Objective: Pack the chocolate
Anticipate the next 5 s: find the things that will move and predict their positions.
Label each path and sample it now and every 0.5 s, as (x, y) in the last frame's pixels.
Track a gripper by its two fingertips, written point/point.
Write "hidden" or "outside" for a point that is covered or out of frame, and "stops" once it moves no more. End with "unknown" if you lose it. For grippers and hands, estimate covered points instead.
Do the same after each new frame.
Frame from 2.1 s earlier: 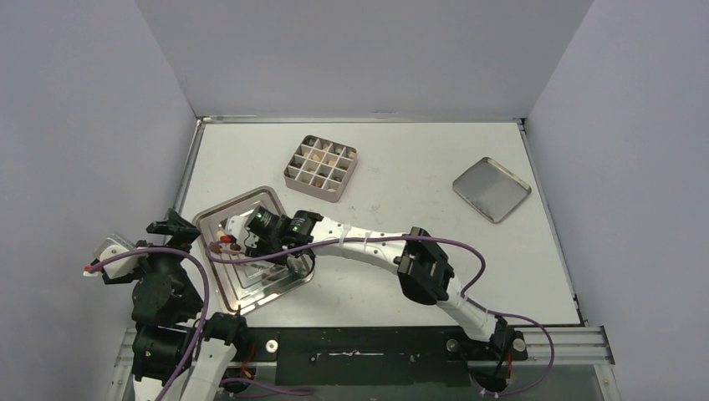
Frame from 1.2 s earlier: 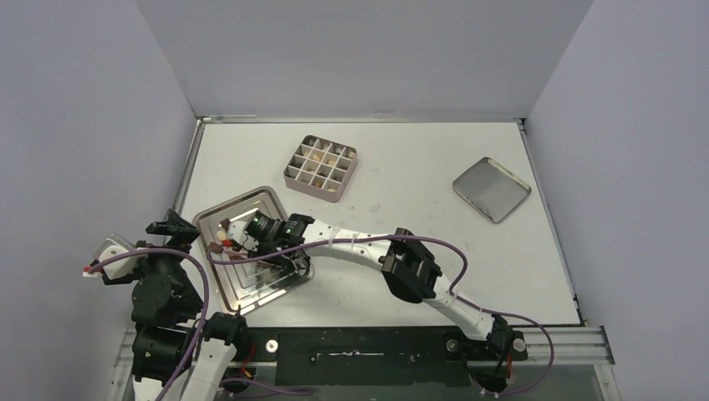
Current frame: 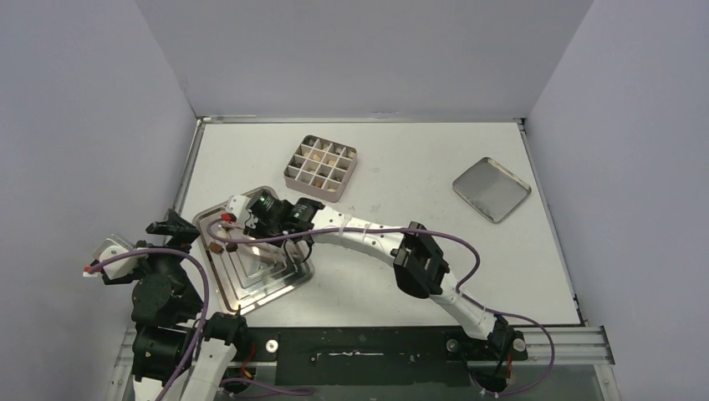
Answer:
pink-tipped tongs: (249, 235) (252, 238) (252, 235) (252, 237) (253, 240) (255, 233) (286, 208) (318, 187) (324, 182) (321, 185) (319, 188)
brown chocolate piece: (226, 237) (226, 237) (226, 237) (226, 237) (226, 236) (226, 227) (259, 196) (295, 169) (302, 163) (299, 166) (297, 170)
left gripper: (201, 231)/(172, 209) (201, 231)/(172, 209) (199, 233)/(171, 209) (199, 234)/(170, 210) (198, 235)/(168, 211) (197, 236)/(167, 213) (200, 238)/(172, 214) (207, 240)/(182, 214) (211, 240)/(188, 214) stops
right gripper: (253, 241)/(256, 227) (255, 244)/(258, 230) (254, 240)/(257, 227) (254, 243)/(257, 231) (255, 246)/(257, 234) (256, 238)/(259, 228) (284, 213)/(288, 204) (315, 191)/(319, 182) (321, 186)/(325, 177) (318, 190)/(322, 180) (316, 193)/(321, 182)

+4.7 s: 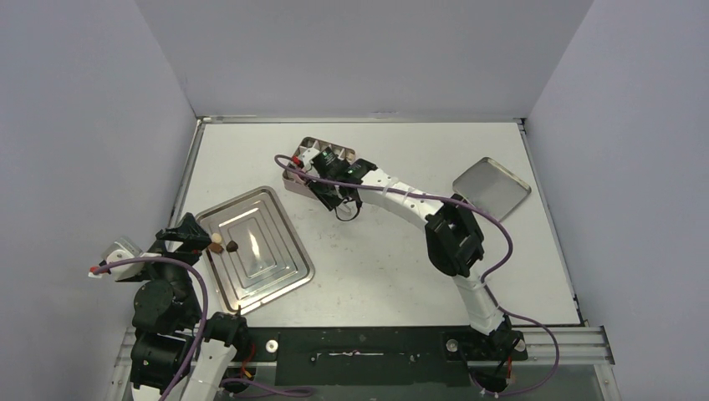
pink-tipped tongs: (319, 188) (318, 187) (306, 183) (279, 191) (277, 199) (272, 204) (261, 215) (250, 226) (239, 235) (236, 241) (236, 251)
left gripper: (212, 240)/(188, 214) (214, 239)/(192, 213) (235, 222)/(219, 200) (261, 188)/(248, 171) (255, 188)/(231, 161) (247, 187)/(223, 161) (224, 183)/(193, 159) (208, 181)/(174, 159) (206, 182)/(176, 159) (203, 183)/(173, 158) (198, 186)/(166, 159)
right gripper: (316, 193)/(320, 183) (315, 192)/(320, 181) (304, 189)/(312, 177) (285, 203)/(294, 190) (280, 209)/(287, 194) (275, 213)/(281, 198) (265, 223)/(269, 208) (255, 233)/(257, 218) (245, 244)/(247, 229) (241, 249)/(243, 235) (239, 257)/(241, 243)

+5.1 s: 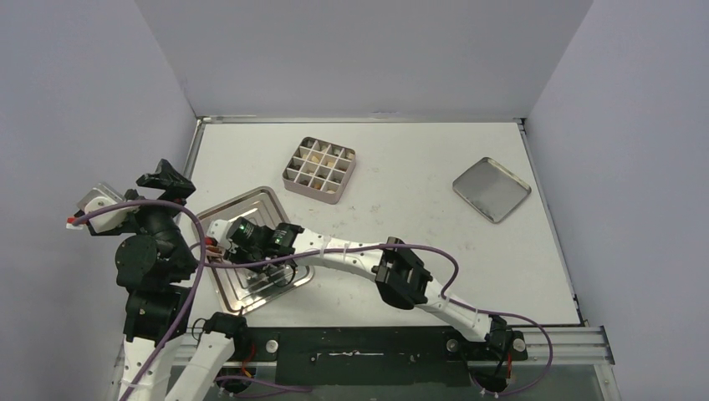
pink-tipped tongs: (236, 254) (234, 258) (233, 262) (239, 251) (244, 243) (237, 245) (235, 255) (234, 258) (232, 264) (233, 268) (241, 263)
left gripper: (196, 187)/(164, 160) (195, 187)/(163, 158) (194, 186)/(162, 157) (195, 187)/(164, 158) (197, 187)/(166, 158) (197, 185)/(166, 157) (193, 181)/(160, 151) (193, 179)/(160, 149) (190, 180)/(157, 149) stops
right gripper: (238, 259)/(240, 246) (236, 264)/(239, 251) (234, 269)/(238, 257) (242, 257)/(245, 244) (247, 250)/(251, 236) (241, 252)/(245, 238) (237, 260)/(241, 247) (235, 264)/(239, 251) (231, 270)/(236, 258) (231, 273)/(236, 263) (239, 269)/(244, 259)

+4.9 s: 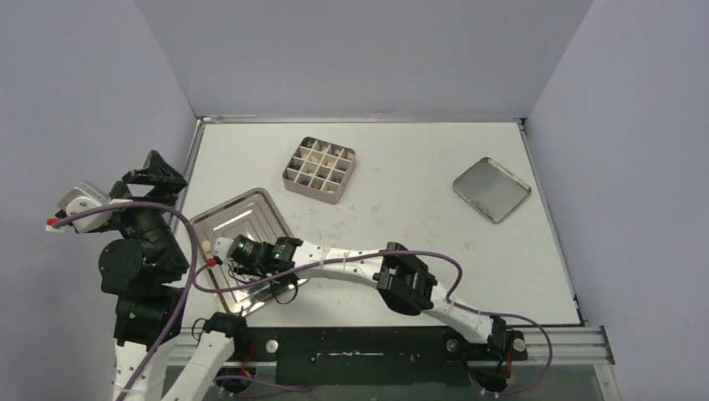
pink-tipped tongs: (237, 270) (252, 242) (279, 201) (301, 175) (304, 179) (306, 182) (310, 184) (321, 182) (394, 200) (403, 220) (407, 220)
caramel-brown square chocolate: hidden (224, 227) (254, 184) (279, 155) (283, 160) (287, 164) (290, 166) (297, 163) stops
left gripper: (187, 183)/(153, 151) (188, 182)/(155, 150) (207, 188)/(179, 159) (221, 196)/(199, 169) (224, 198)/(202, 172) (224, 198)/(202, 172) (227, 198)/(206, 172) (237, 199)/(221, 172) (256, 214)/(249, 187) (261, 223)/(256, 196) (261, 223)/(256, 196)
right gripper: (235, 276)/(240, 266) (251, 246)/(256, 236) (277, 206)/(283, 196) (298, 179)/(305, 170) (300, 182)/(307, 173) (302, 186)/(309, 176) (306, 188)/(314, 177) (317, 187)/(326, 176) (388, 204)/(402, 202) (392, 224)/(411, 224) (419, 204)/(435, 201)

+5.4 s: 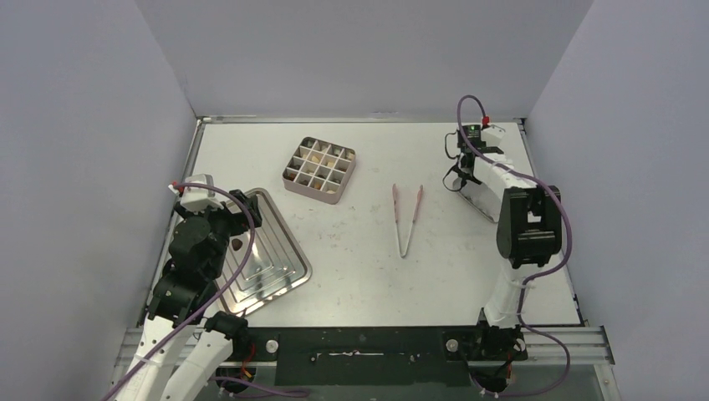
tin lid with rabbit picture: (492, 189) (491, 190) (489, 190) (487, 188) (484, 184) (448, 158) (388, 177) (360, 207) (355, 211) (364, 201) (333, 166)
left gripper: (261, 224)/(256, 196) (261, 224)/(255, 197) (260, 225)/(255, 197) (260, 225)/(255, 197) (259, 226)/(253, 198) (283, 220)/(284, 198) (309, 196)/(299, 167) (336, 202)/(331, 176) (346, 202)/(343, 188) (348, 198)/(346, 191) (313, 167)/(314, 162)
right gripper: (456, 177)/(463, 170) (455, 181)/(462, 172) (454, 181)/(461, 173) (453, 177)/(460, 170) (454, 180)/(460, 174) (433, 153)/(439, 150) (383, 178)/(387, 173) (354, 204)/(358, 199) (345, 206)/(350, 201) (341, 189)/(345, 181) (377, 170)/(365, 152)

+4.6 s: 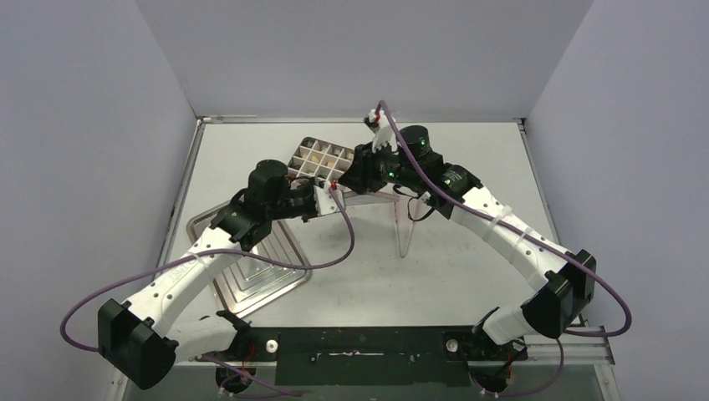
tin lid with rabbit picture: (367, 198) (324, 157) (313, 129) (312, 135) (315, 156) (311, 158) (317, 161) (319, 162) (321, 163) (319, 163) (314, 162)
left gripper: (349, 197)/(347, 191) (303, 159)/(305, 154) (284, 132)/(287, 129) (283, 135)/(286, 131) (288, 152)/(291, 148) (288, 157)/(291, 153) (293, 155)/(298, 152) stops
right gripper: (340, 184)/(345, 175) (387, 166)/(371, 145) (363, 150)/(346, 136) (349, 154)/(338, 145) (347, 176)/(339, 170) (345, 186)/(338, 180) (349, 185)/(341, 178) (350, 160)/(342, 152) stops

